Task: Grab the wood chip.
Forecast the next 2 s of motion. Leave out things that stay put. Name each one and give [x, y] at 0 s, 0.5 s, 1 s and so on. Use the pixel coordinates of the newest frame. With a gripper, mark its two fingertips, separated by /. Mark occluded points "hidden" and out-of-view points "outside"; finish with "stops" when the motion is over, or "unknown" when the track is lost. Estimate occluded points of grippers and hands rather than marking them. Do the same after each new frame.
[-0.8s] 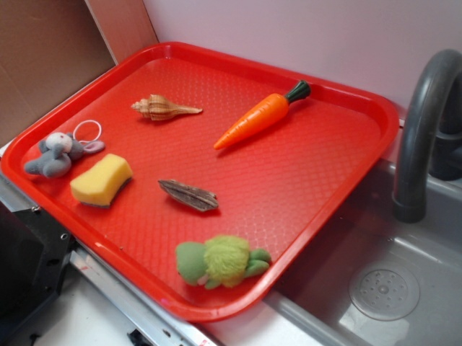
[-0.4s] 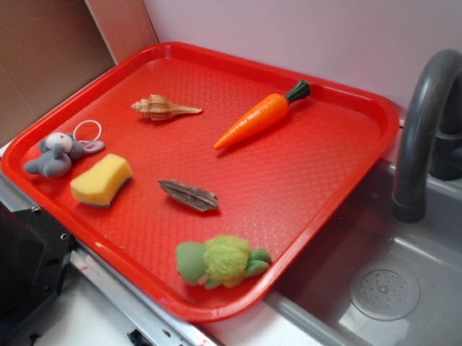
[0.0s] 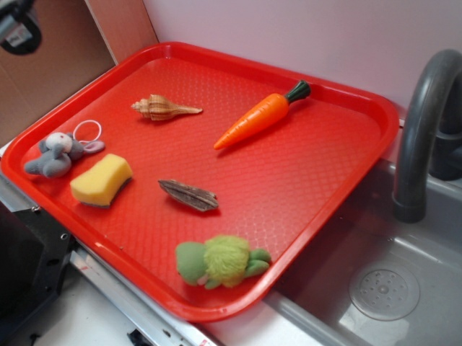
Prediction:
robot's right gripper: outside/[38, 26] [122, 55]/[92, 111] [190, 122]/[156, 169] [202, 147]/[170, 194] [206, 165]/[174, 211]

